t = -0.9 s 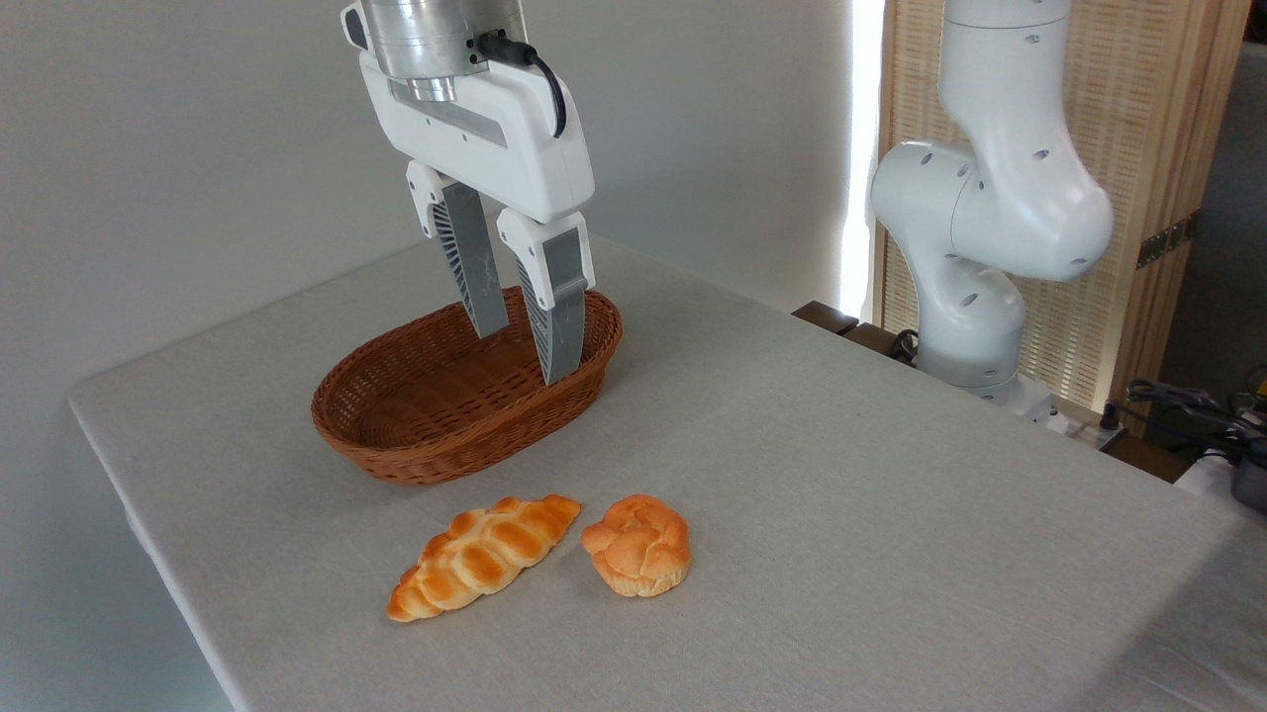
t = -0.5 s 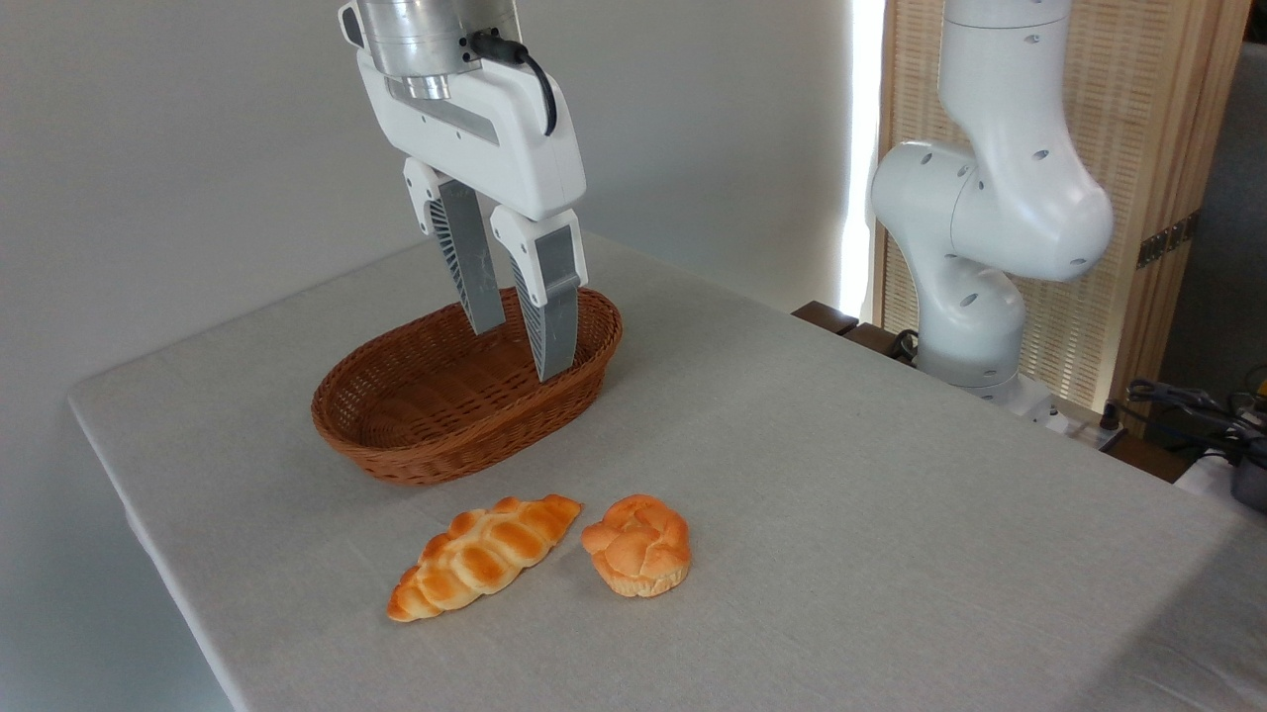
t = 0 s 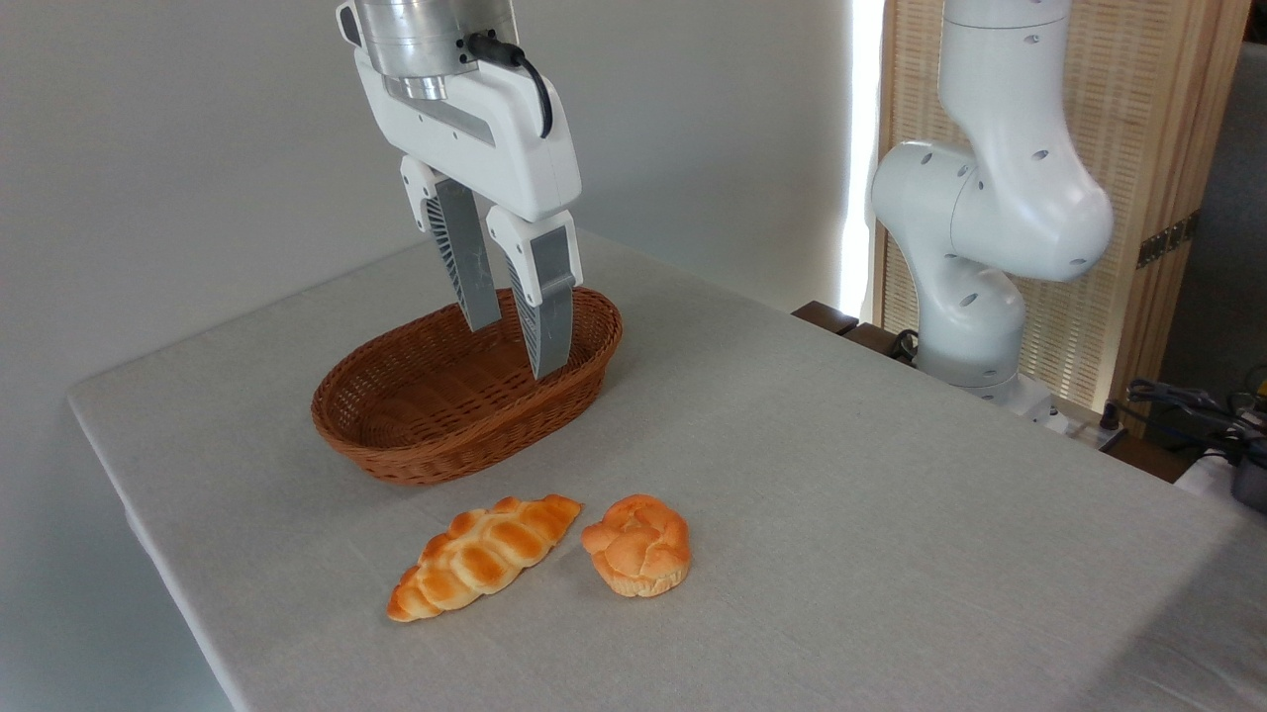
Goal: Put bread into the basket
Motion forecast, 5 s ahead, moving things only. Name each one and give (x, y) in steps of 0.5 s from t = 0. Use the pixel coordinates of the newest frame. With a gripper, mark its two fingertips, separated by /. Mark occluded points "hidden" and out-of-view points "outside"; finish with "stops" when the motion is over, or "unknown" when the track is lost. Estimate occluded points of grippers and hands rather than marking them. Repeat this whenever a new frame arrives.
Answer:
long golden croissant: (483, 556) (483, 556) (483, 556) (483, 556) (483, 556) (480, 552) (475, 540) (464, 512) (454, 484) (457, 414) (460, 372)
robot gripper: (483, 326)/(548, 374) (449, 402)/(504, 454) (424, 467)/(471, 523) (434, 488)/(480, 546) (443, 510)/(489, 568) (452, 527)/(497, 583) (457, 533)/(499, 581) (445, 500)/(480, 542) (432, 466)/(461, 502) (437, 402)/(460, 430) (439, 358)/(461, 382)

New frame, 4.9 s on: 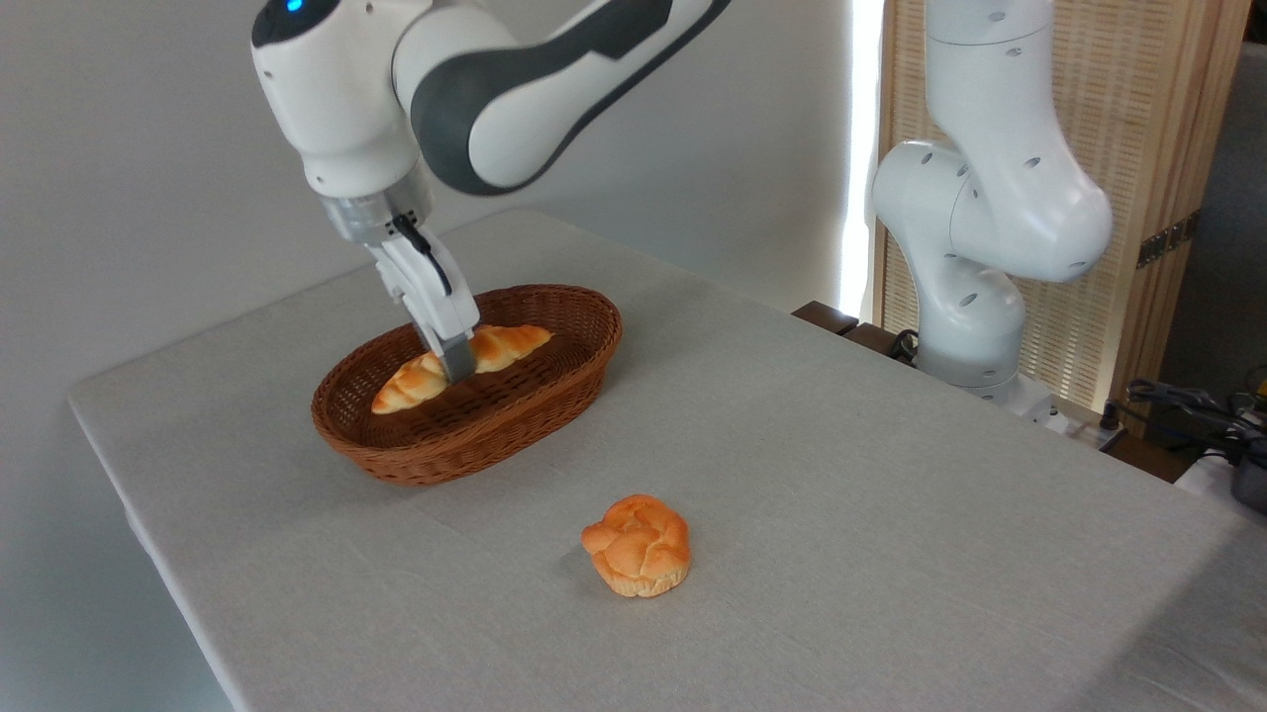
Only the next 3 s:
long golden croissant: (459, 366) (460, 394) (461, 417) stops
robot gripper: (443, 358)/(461, 380) (424, 357)/(459, 392) (410, 353)/(461, 400) (423, 340)/(479, 391) (436, 326)/(497, 382) (443, 307)/(505, 356) (467, 318)/(531, 366)

